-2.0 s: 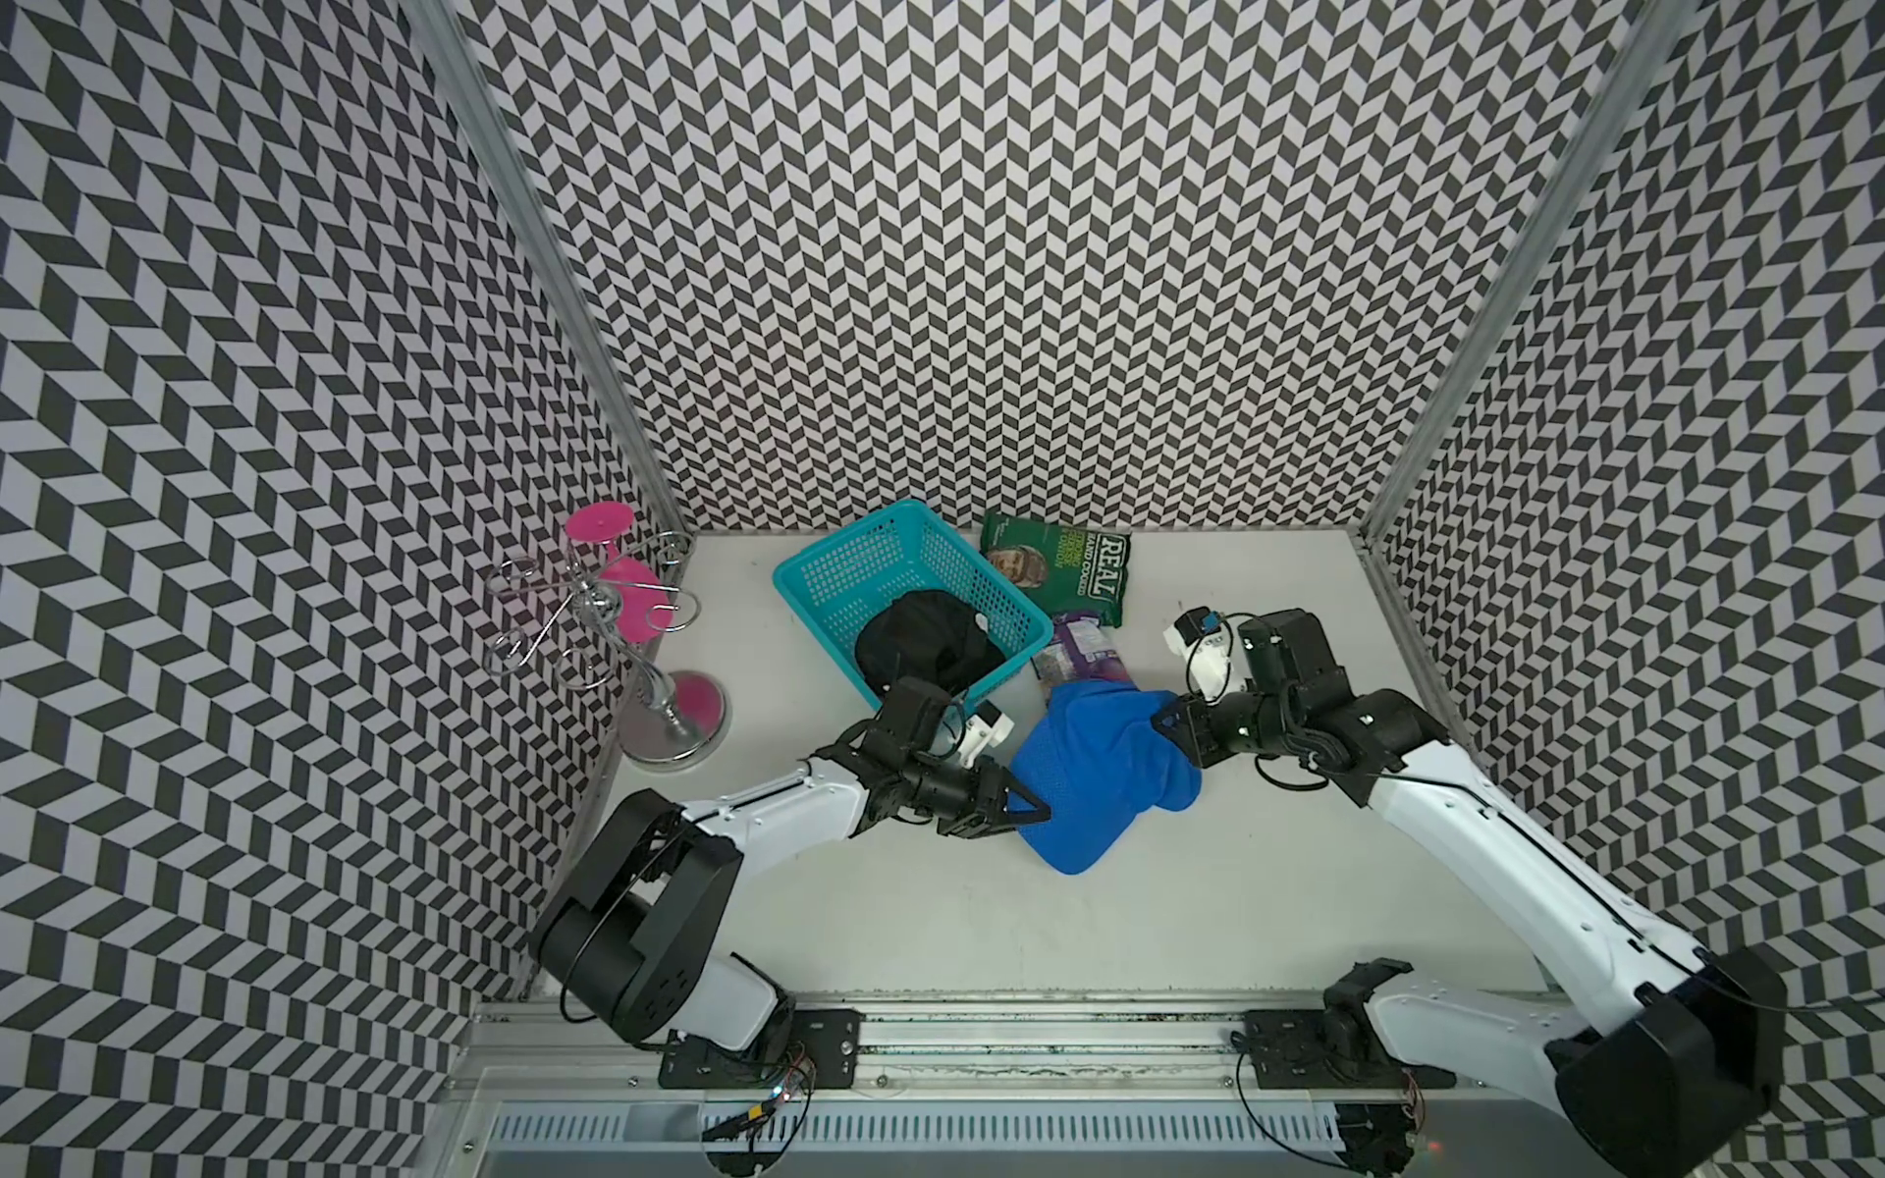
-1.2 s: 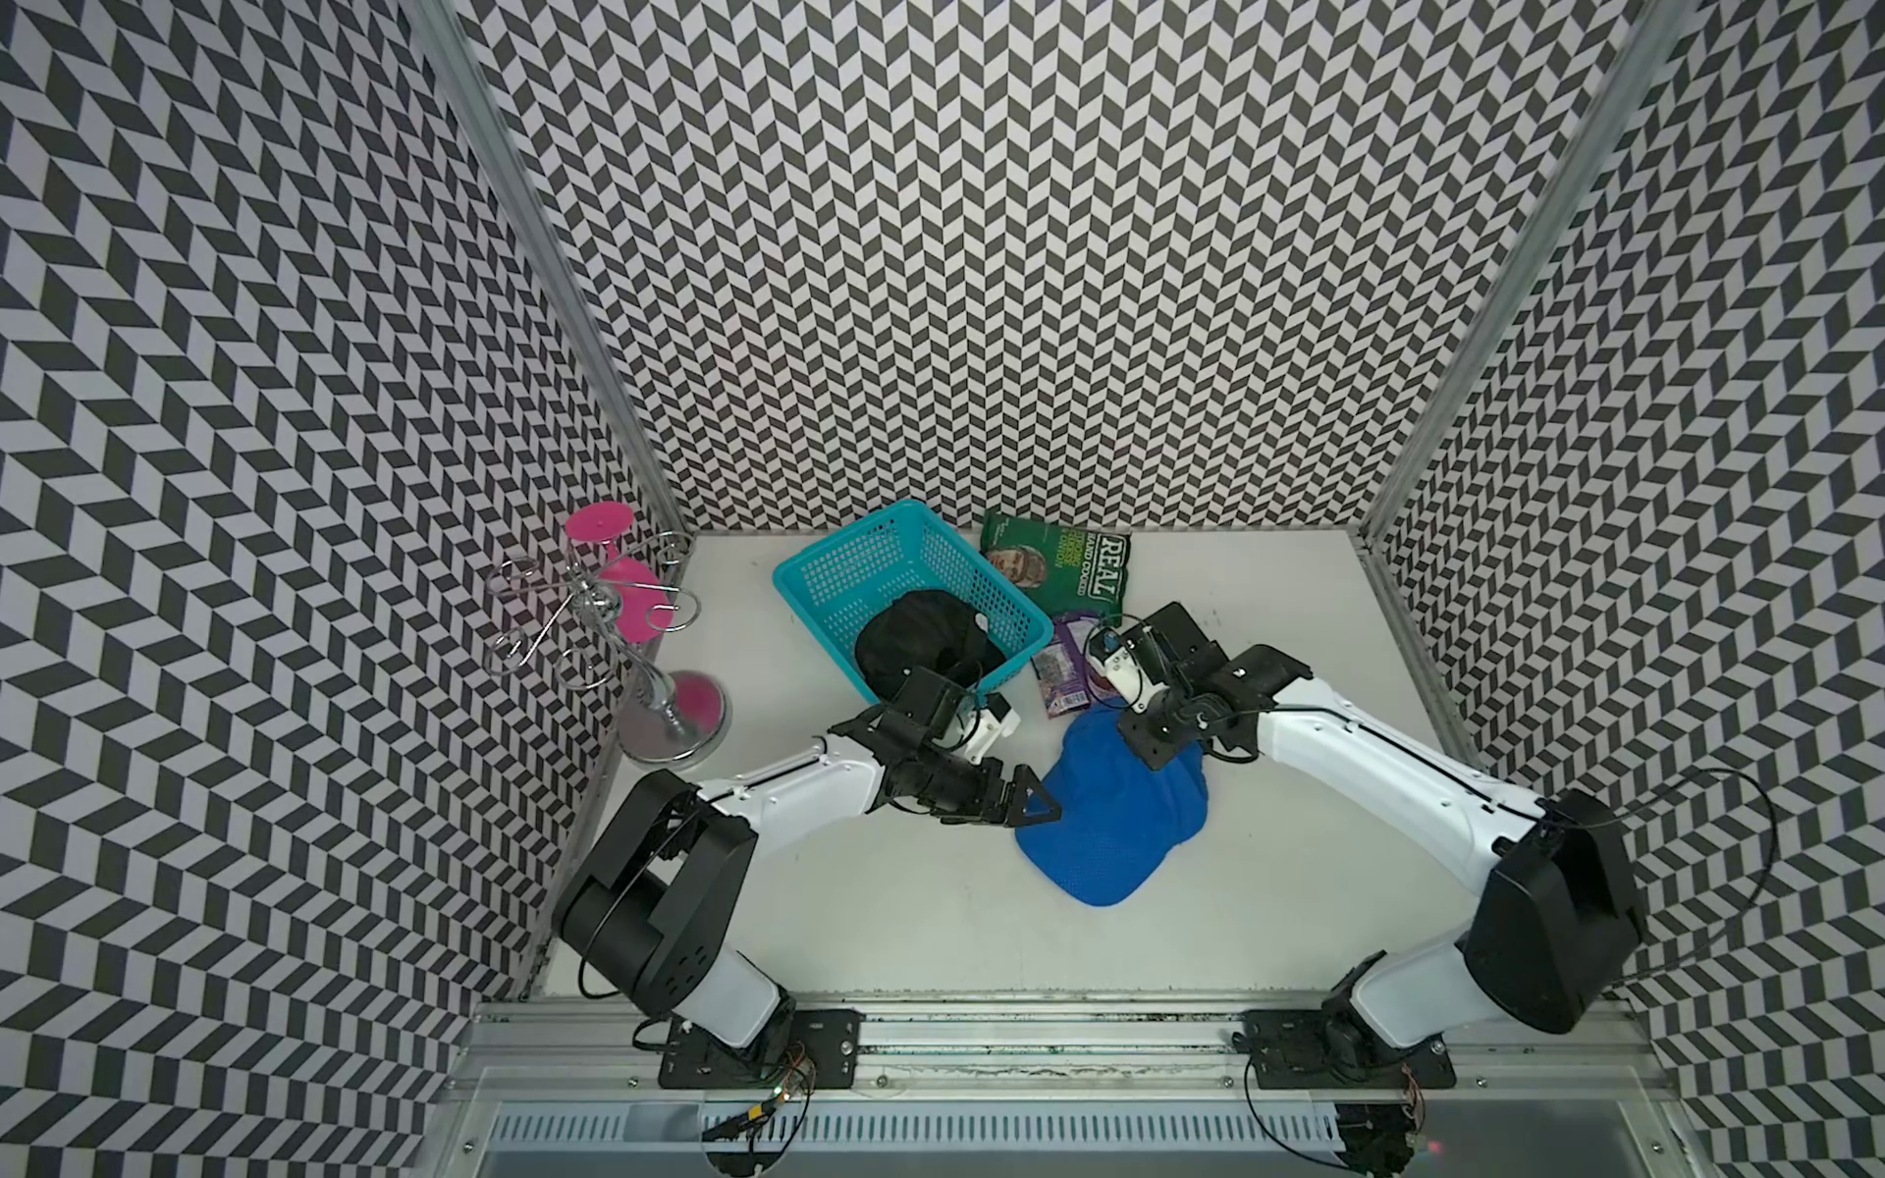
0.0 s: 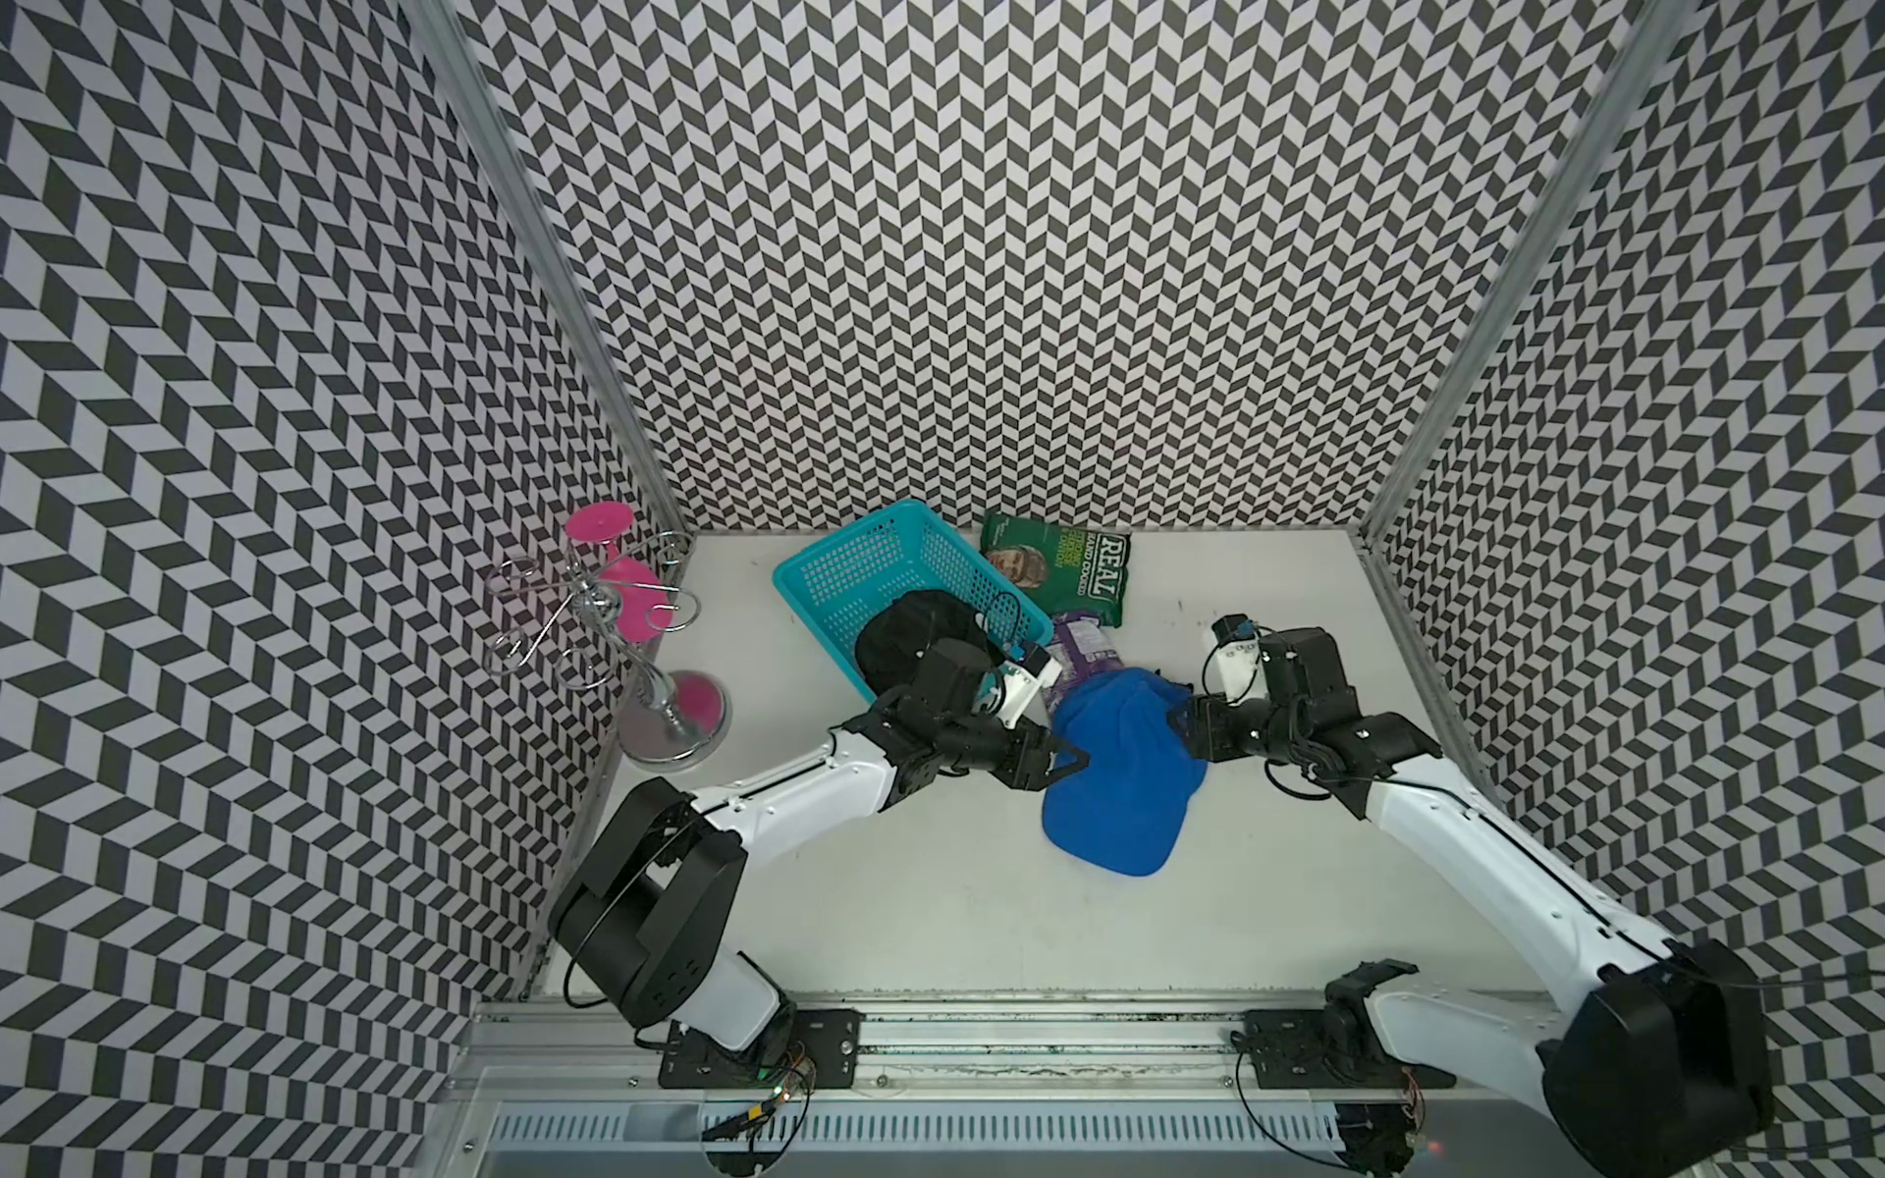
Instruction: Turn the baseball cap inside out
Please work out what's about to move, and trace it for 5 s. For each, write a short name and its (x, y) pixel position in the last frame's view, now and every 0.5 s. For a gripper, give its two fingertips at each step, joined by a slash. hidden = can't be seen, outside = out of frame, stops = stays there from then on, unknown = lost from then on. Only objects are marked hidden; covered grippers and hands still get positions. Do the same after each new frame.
black baseball cap: (925, 648) (925, 648) (925, 648) (925, 648) (925, 648) (925, 648) (925, 648) (925, 648) (927, 650) (922, 638) (921, 593)
robot's left gripper: (1060, 748)/(1085, 763) (1078, 729)/(1104, 744) (1085, 704)/(1115, 720) (1099, 709)/(1105, 713) (1105, 733)/(1107, 735) (1086, 739)/(1088, 741) (1067, 725)/(1102, 751) (961, 608)/(1022, 632) (878, 623)/(942, 628) (902, 631)/(911, 632) (890, 541)/(896, 543)
robot's right gripper: (1167, 716)/(1206, 709) (1162, 728)/(1187, 726) (1163, 735)/(1183, 732) (1169, 735)/(1174, 734) (1188, 733)/(1190, 732) (1186, 730)/(1188, 729) (1173, 722)/(1211, 715) (1145, 686)/(1191, 657) (1093, 707)/(1135, 666) (1110, 689)/(1155, 665) (1116, 674)/(1172, 646)

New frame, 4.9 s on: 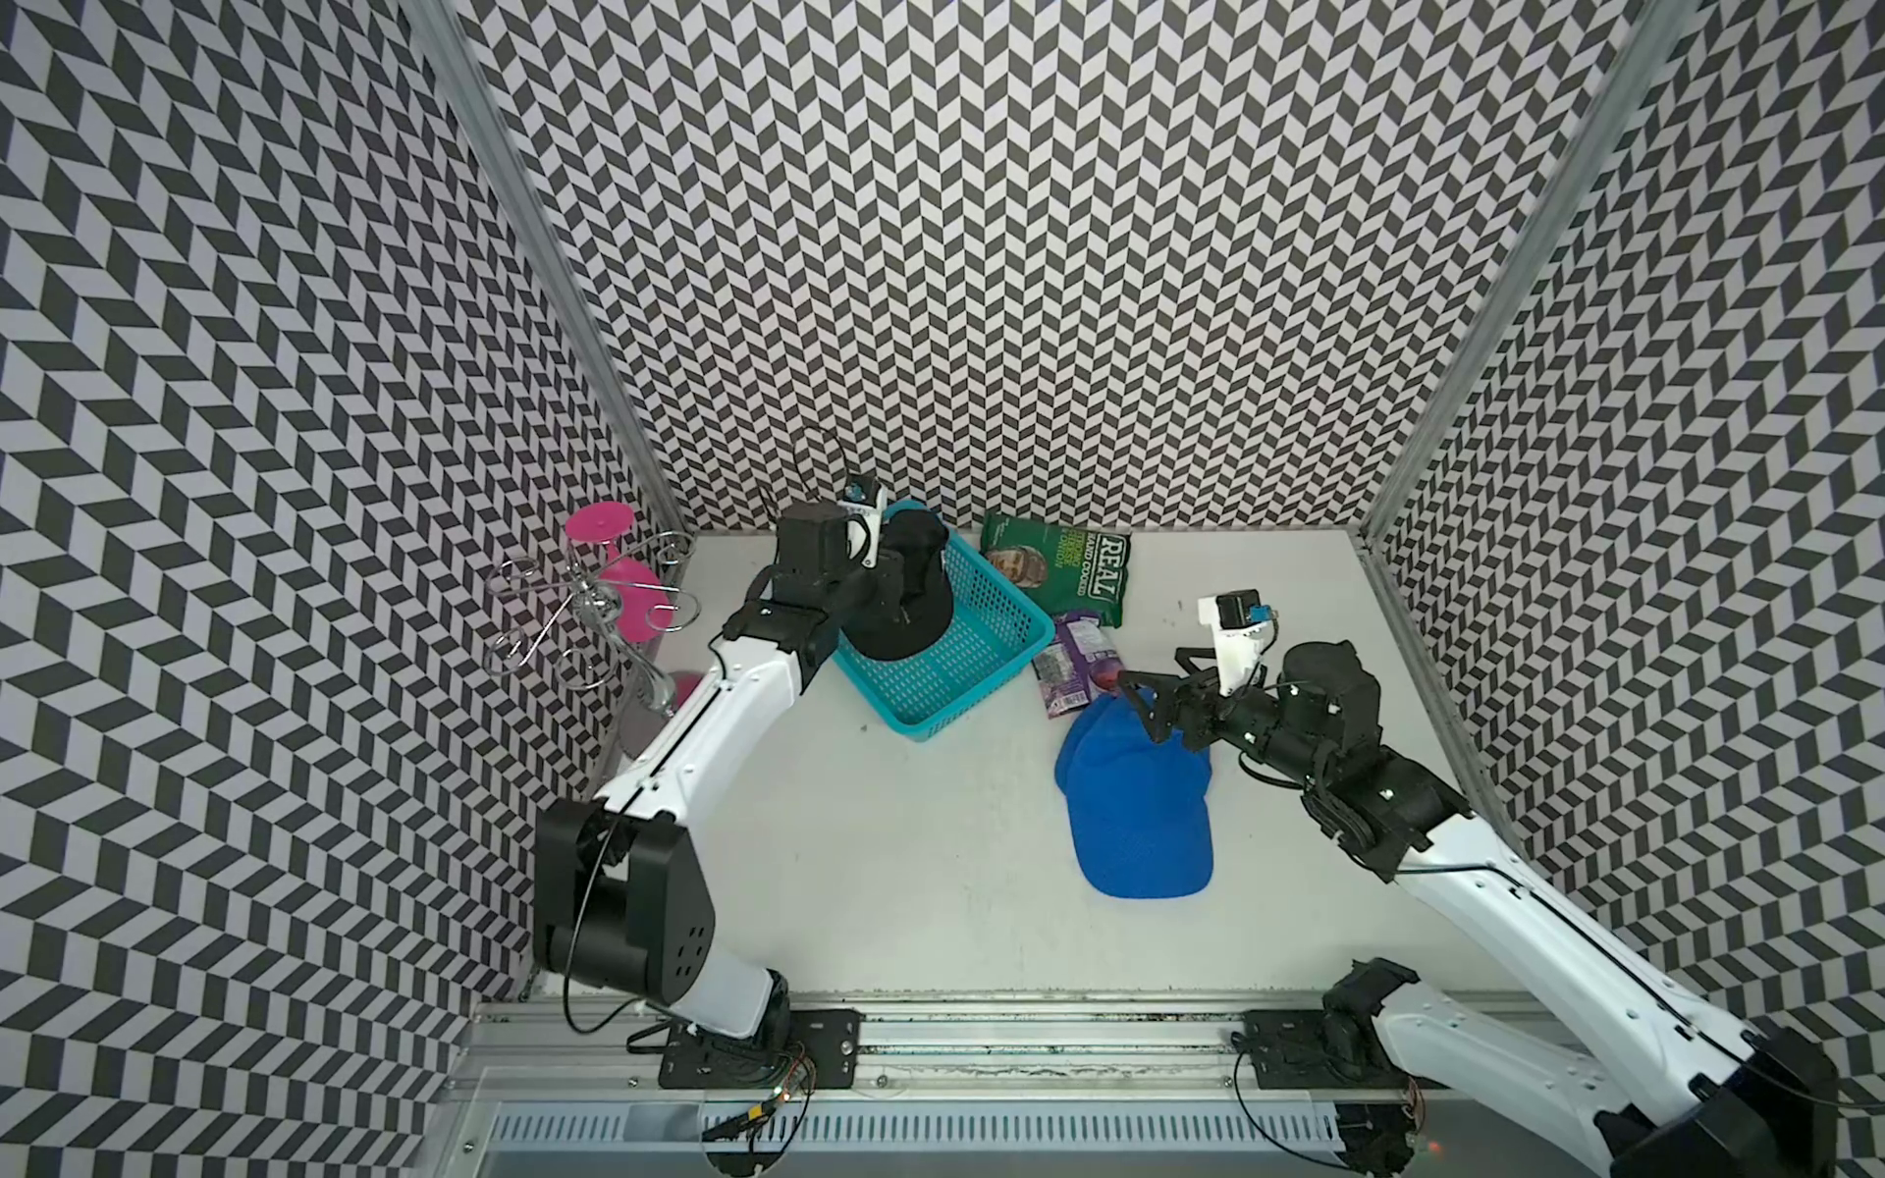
black baseball cap: (898, 589) (1013, 610) (1061, 659) (1098, 681) (1126, 653) (1136, 659) (1127, 663) (1052, 608) (1040, 607) (1050, 616) (1063, 618)
robot's left gripper: (888, 557)/(893, 558) (970, 574)/(973, 578) (1055, 637)/(1059, 645) (1046, 604)/(1094, 681) (932, 581)/(987, 611) (1033, 617)/(1048, 659) (1077, 634)/(1079, 645) (995, 590)/(997, 590) (996, 605)/(998, 604) (1009, 618)/(1011, 617) (1012, 616)/(1014, 615)
robot's right gripper: (1118, 676)/(1172, 655) (1117, 665)/(1167, 606) (1103, 667)/(1151, 591) (1103, 659)/(1106, 655) (1181, 602)/(1182, 599) (1194, 603)/(1193, 599) (1183, 617)/(1182, 612) (1205, 612)/(1244, 570) (1055, 695)/(1125, 619) (1053, 662)/(1127, 598) (1057, 662)/(1119, 599)

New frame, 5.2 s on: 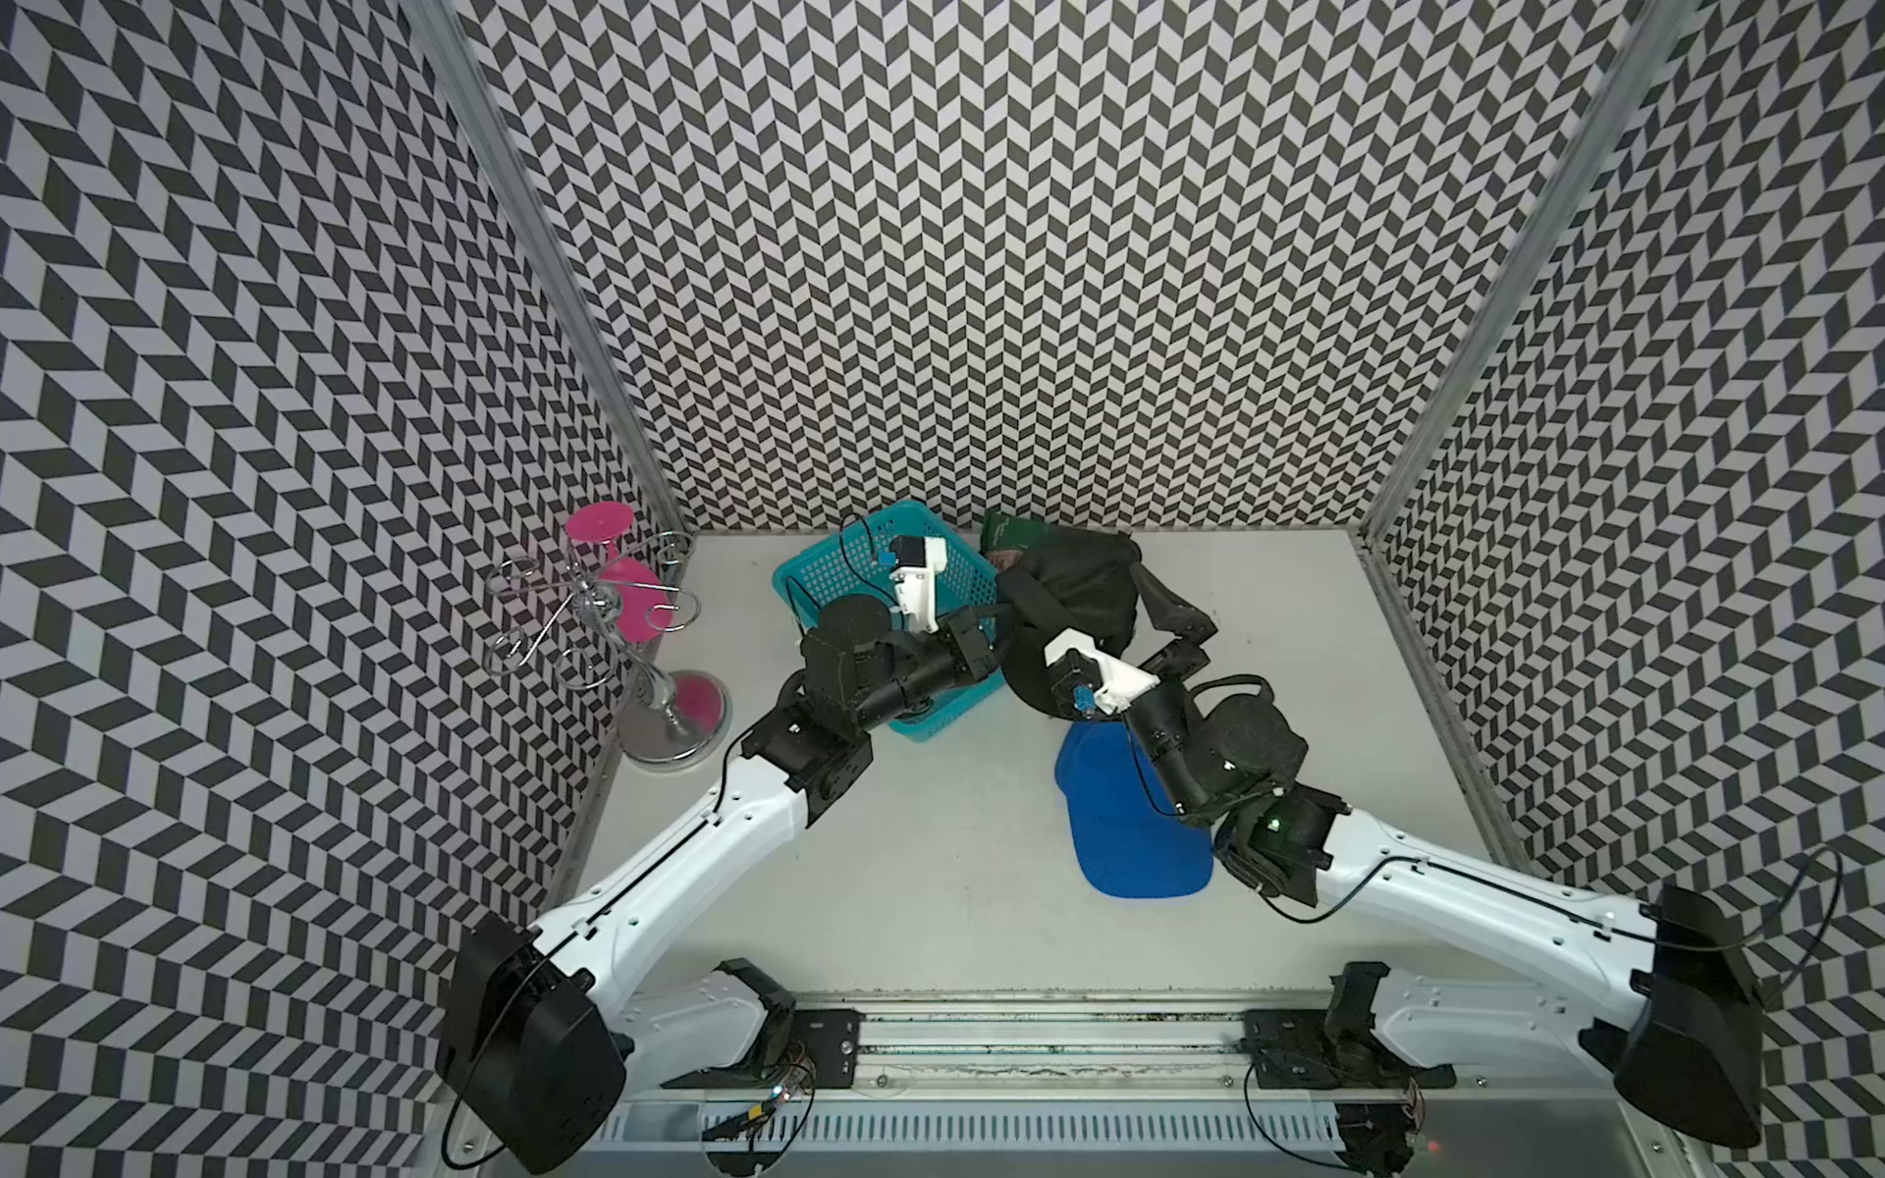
black baseball cap: (1069, 618) (1072, 628) (1075, 638) (1078, 648) (1086, 660) (1099, 675) stops
robot's left gripper: (1025, 614)/(1027, 614) (1056, 621)/(1058, 621) (1043, 629)/(1046, 630) (1039, 635)/(1042, 636) (1025, 650)/(1028, 652) (1020, 653)/(1028, 661) (1011, 633)/(1057, 677) (968, 614)/(1030, 675) (1037, 613)/(1075, 668) (1086, 605)/(1114, 645) (1065, 615)/(1095, 652)
robot's right gripper: (1060, 630)/(1131, 570) (1047, 608)/(1125, 547) (1049, 600)/(1101, 556) (1050, 620)/(1092, 579) (1060, 617)/(1063, 613) (1052, 676)/(1054, 671) (1078, 691)/(1079, 688) (1096, 643)/(1097, 642) (1092, 632)/(1092, 631) (1089, 634)/(1089, 633) (1113, 599)/(1121, 585)

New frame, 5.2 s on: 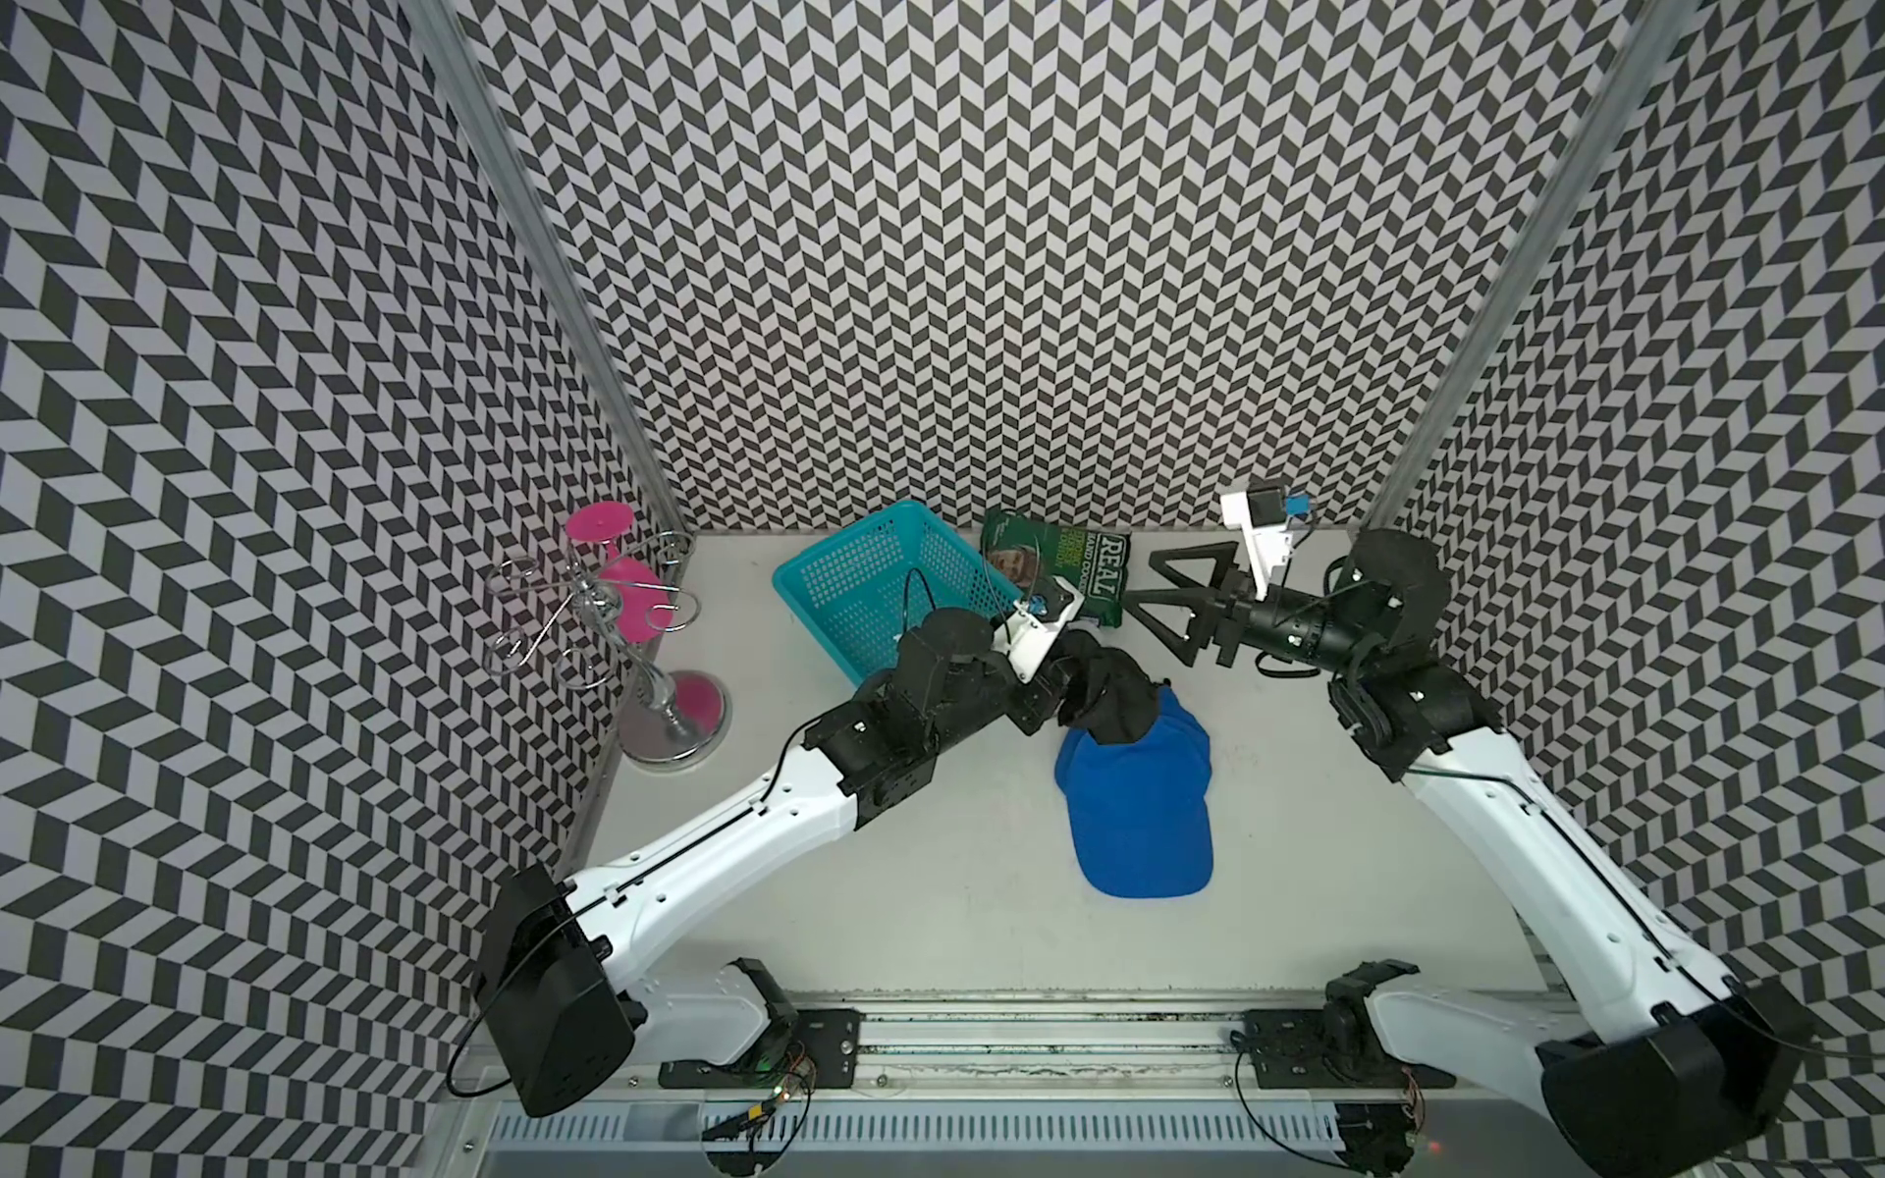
black baseball cap: (1093, 683) (1070, 673) (1047, 662) (1043, 654) (1038, 666) (1038, 679) (1039, 693) (1040, 707) (1062, 709) stops
robot's left gripper: (1050, 623)/(1084, 653) (1011, 606)/(1047, 614) (1017, 607)/(1051, 609) (1008, 604)/(1043, 603) (1026, 621)/(1060, 630) (974, 625)/(1004, 641) (1001, 646)/(1020, 666) (943, 632)/(998, 682) (1020, 597)/(1064, 680) (1075, 656)/(1077, 659) (1043, 633)/(1047, 634)
robot's right gripper: (1123, 599)/(1147, 562) (1045, 709)/(1114, 632) (1040, 659)/(1118, 607) (1099, 611)/(1196, 573) (1072, 590)/(1111, 565) (1072, 605)/(1076, 599) (1065, 691)/(1062, 688) (1077, 662)/(1075, 660) (1081, 668)/(1079, 665) (1109, 658)/(1109, 635) (1094, 682)/(1155, 616)

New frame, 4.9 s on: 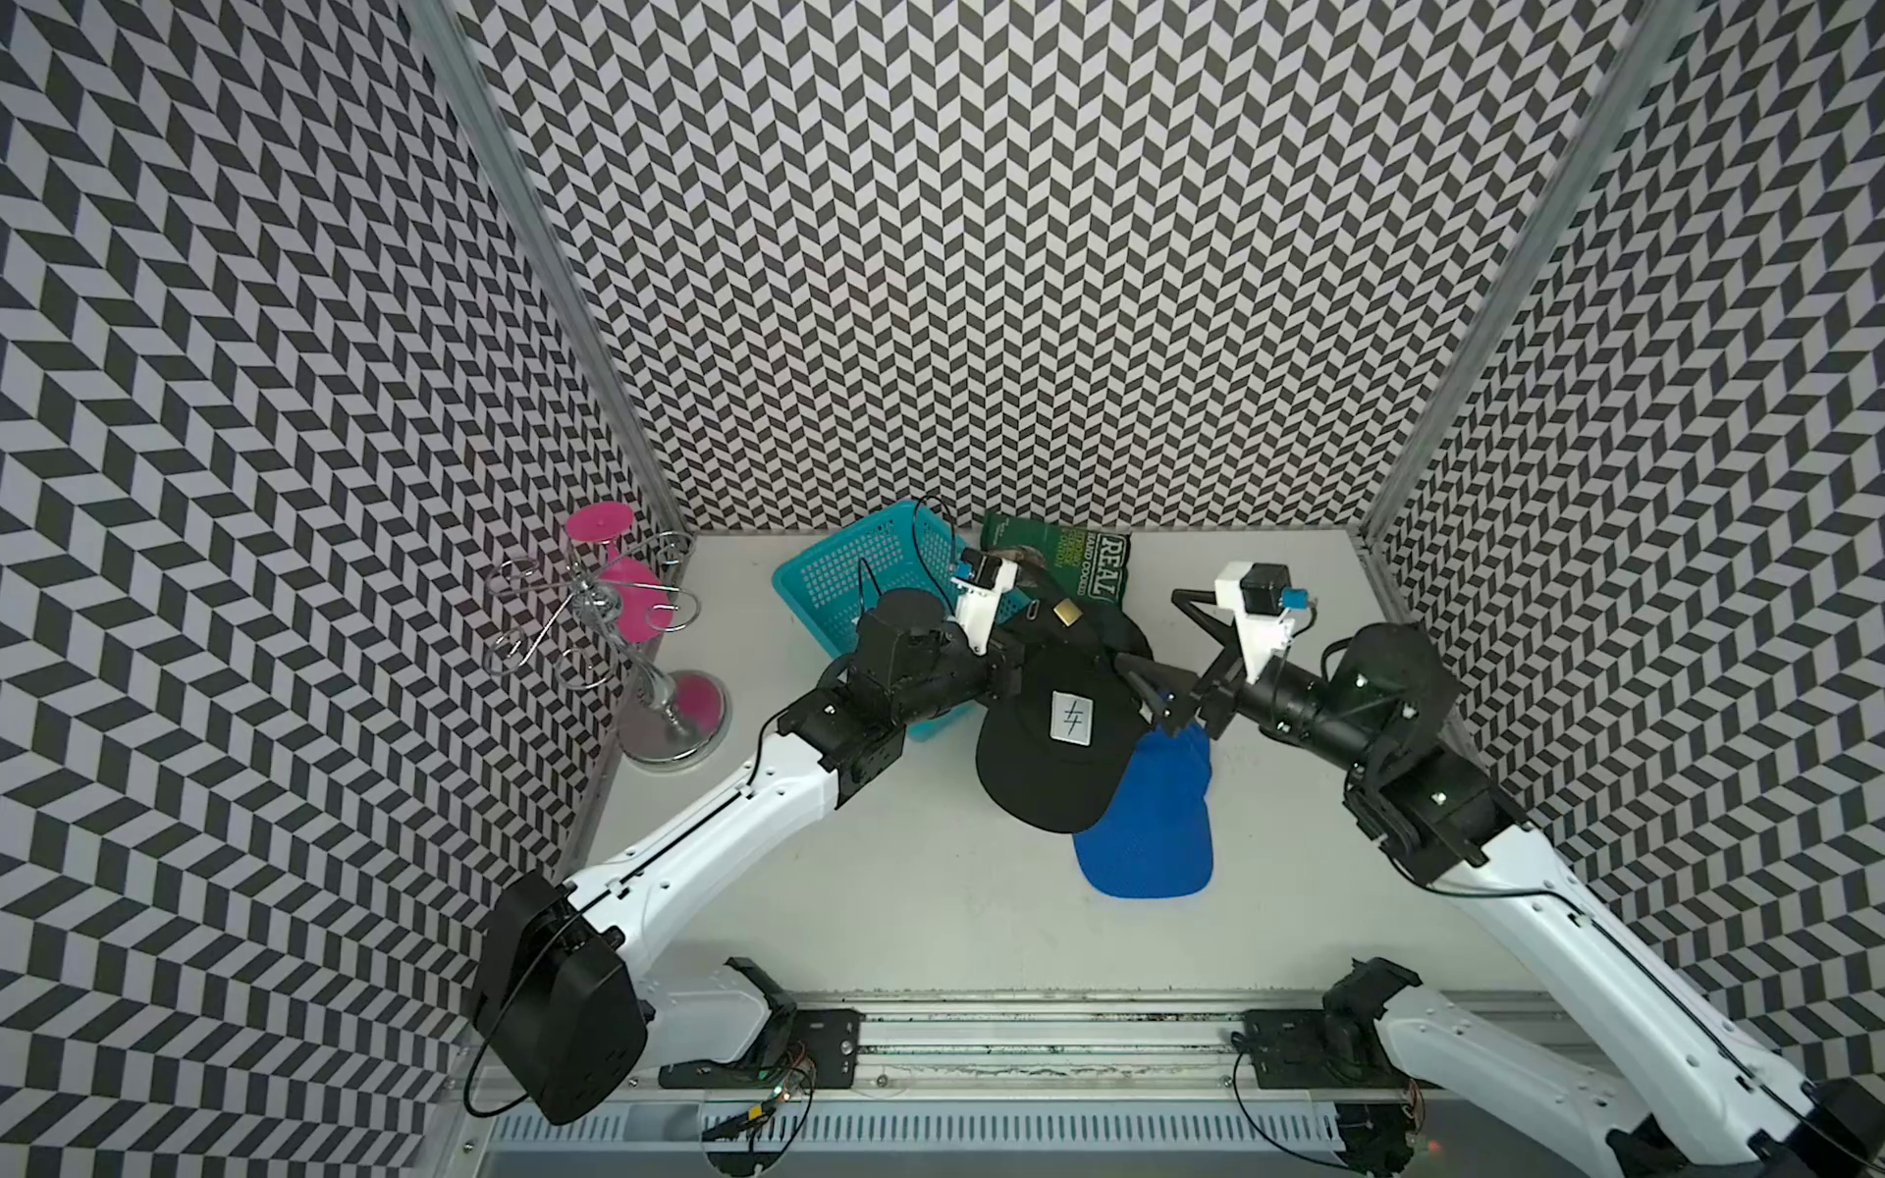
black baseball cap: (1063, 713) (1063, 708) (1066, 711) (1069, 719) (1089, 740) (1111, 750) (1131, 730) (1131, 732) (1127, 732) (1117, 736) (1107, 739)
robot's left gripper: (1044, 639)/(1048, 641) (1042, 629)/(1045, 629) (1033, 634)/(1037, 635) (1044, 645)/(1047, 647) (1022, 655)/(1025, 659) (1044, 662)/(1062, 692) (961, 648)/(1012, 704) (1048, 636)/(1084, 702) (1077, 687)/(1079, 690) (1065, 684)/(1067, 687) (1062, 702)/(1064, 705)
robot's right gripper: (1116, 658)/(1169, 598) (1079, 653)/(1162, 600) (1080, 612)/(1151, 573) (1092, 614)/(1101, 605) (1076, 674)/(1077, 671) (1082, 716)/(1081, 714) (1082, 679)/(1081, 677) (1083, 683)/(1083, 681) (1098, 682)/(1094, 661) (1124, 661)/(1124, 658) (1133, 661)/(1139, 655)

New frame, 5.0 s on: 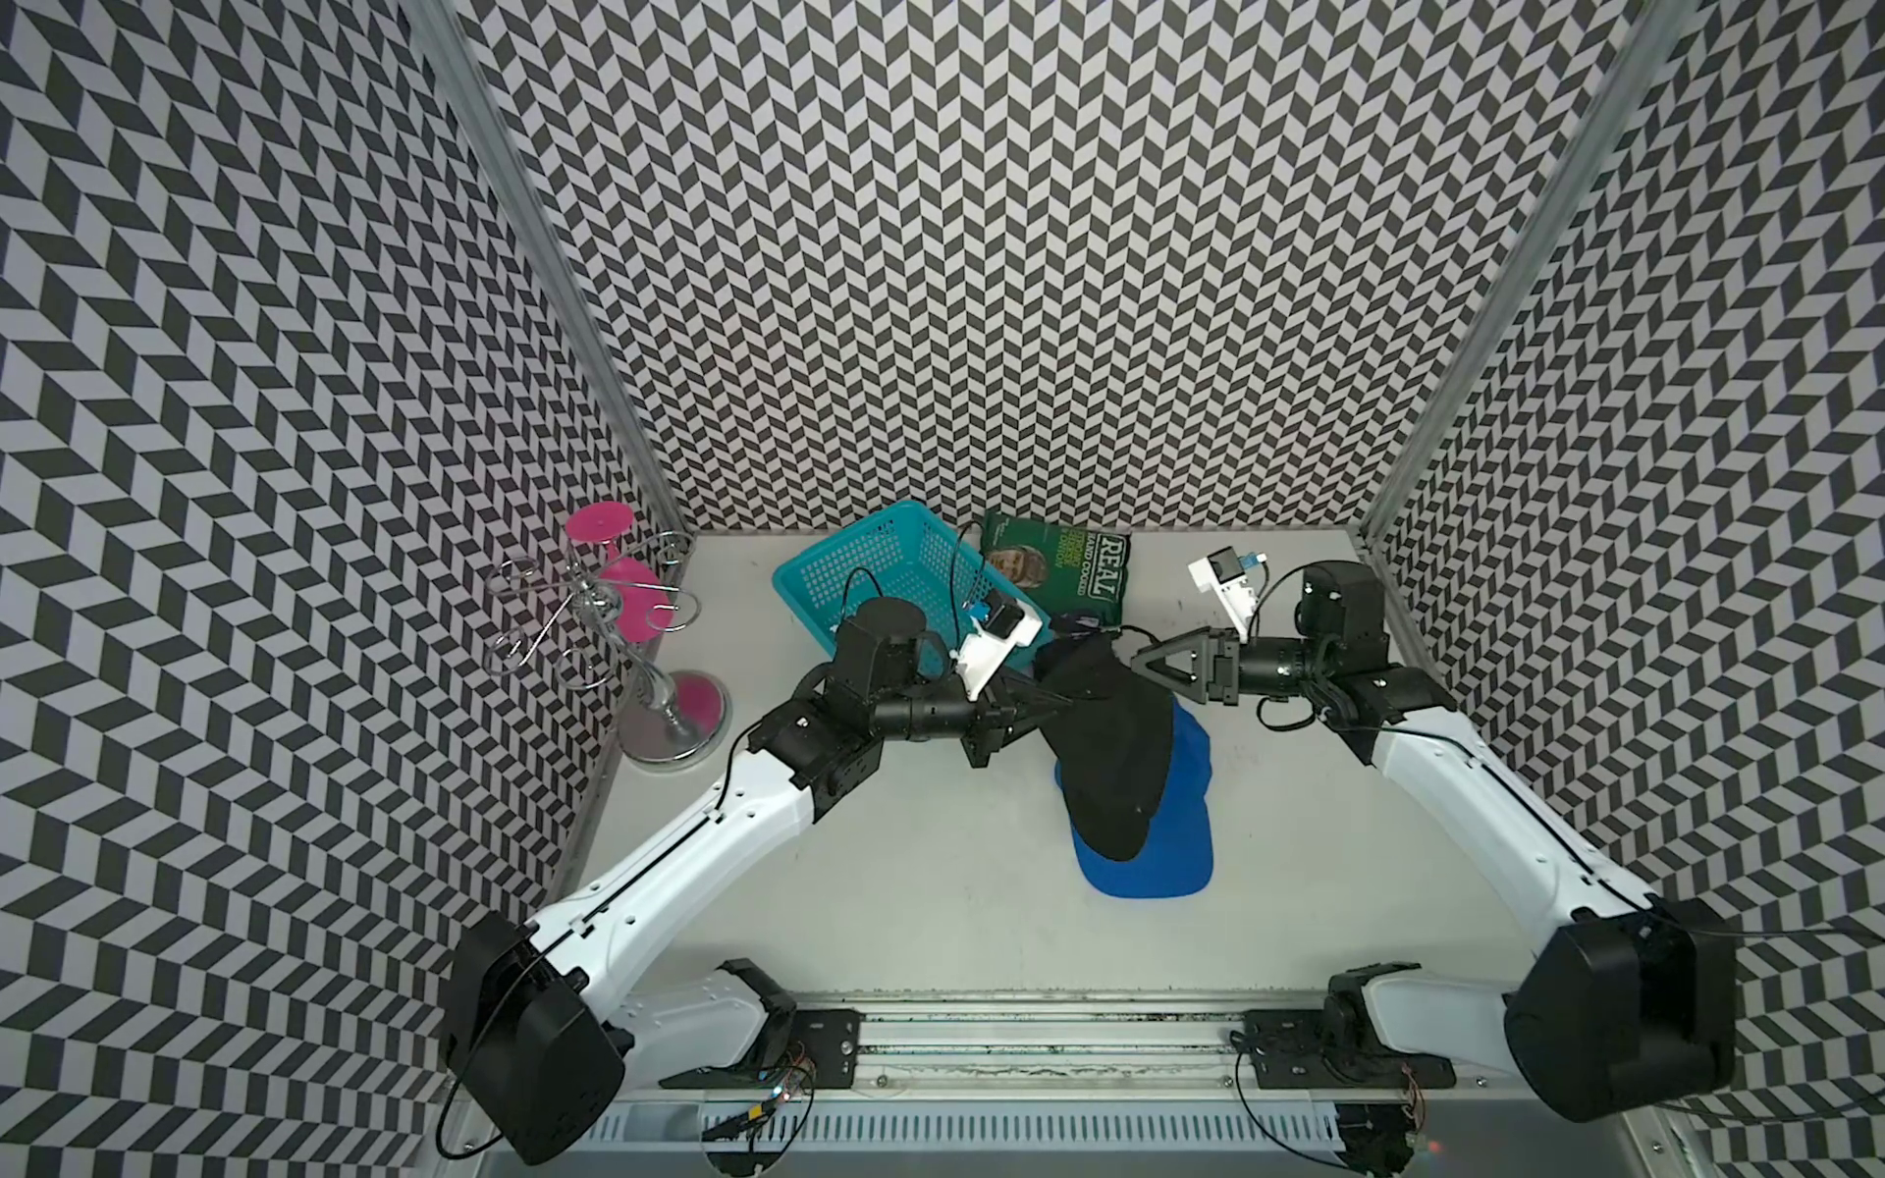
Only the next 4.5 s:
black baseball cap: (1107, 739) (1107, 727) (1107, 714) (1115, 687) (1134, 639) (1100, 618) (1075, 605) (1087, 624) (1091, 637) (1083, 649)
robot's left gripper: (1062, 702)/(1064, 705) (1053, 676)/(1056, 677) (1059, 662)/(1062, 663) (1060, 659)/(1068, 662) (981, 655)/(1028, 659) (996, 673)/(1025, 671) (1015, 641)/(1016, 641) (1032, 656)/(1033, 657) (1037, 665)/(1038, 666) (1021, 656)/(1021, 657)
robot's right gripper: (1133, 661)/(1139, 655) (1165, 653)/(1218, 599) (1037, 750)/(1092, 671) (1081, 688)/(1093, 676) (1136, 620)/(1140, 619) (1139, 573)/(1141, 572) (1147, 564)/(1154, 561) (1153, 589)/(1194, 554) (1138, 600)/(1147, 583) (1145, 648)/(1141, 642)

